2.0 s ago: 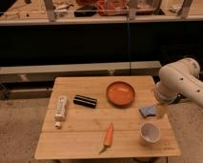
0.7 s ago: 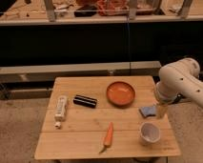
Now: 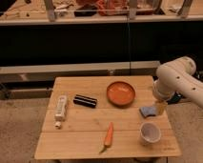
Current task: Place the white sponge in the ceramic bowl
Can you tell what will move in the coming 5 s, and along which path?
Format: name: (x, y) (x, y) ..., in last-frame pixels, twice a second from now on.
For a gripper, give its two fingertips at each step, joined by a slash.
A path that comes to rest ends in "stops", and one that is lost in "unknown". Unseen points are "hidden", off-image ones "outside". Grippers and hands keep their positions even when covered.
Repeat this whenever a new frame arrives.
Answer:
robot's right gripper: (157, 114)/(149, 92) (157, 114)/(148, 92) (158, 114)/(148, 93) (160, 114)/(147, 94) (160, 115)/(146, 96) (161, 115)/(145, 98) (162, 117)/(146, 100) (163, 119)/(146, 102) (163, 121)/(145, 105) (162, 122)/(145, 106) (160, 122)/(143, 107)

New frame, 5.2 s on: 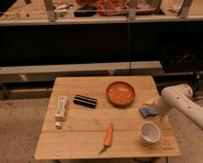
robot's right gripper: (160, 122)/(143, 107) (158, 122)/(142, 107) (157, 122)/(142, 107) (156, 122)/(141, 108) (152, 119)/(143, 111) (147, 114)/(145, 112) (146, 107)/(144, 106) (144, 102)/(142, 101) (148, 106)/(140, 99) (149, 106)/(141, 99) (150, 107)/(141, 99)

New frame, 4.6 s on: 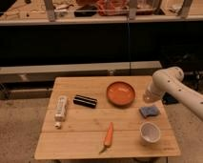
robot's right gripper: (149, 106)/(141, 99) (150, 107)/(141, 99) (156, 110)/(138, 97) (157, 112)/(139, 99) (158, 115)/(140, 102) (158, 118)/(140, 105) (158, 119)/(140, 106) (158, 119)/(140, 107) (158, 120)/(140, 107) stops

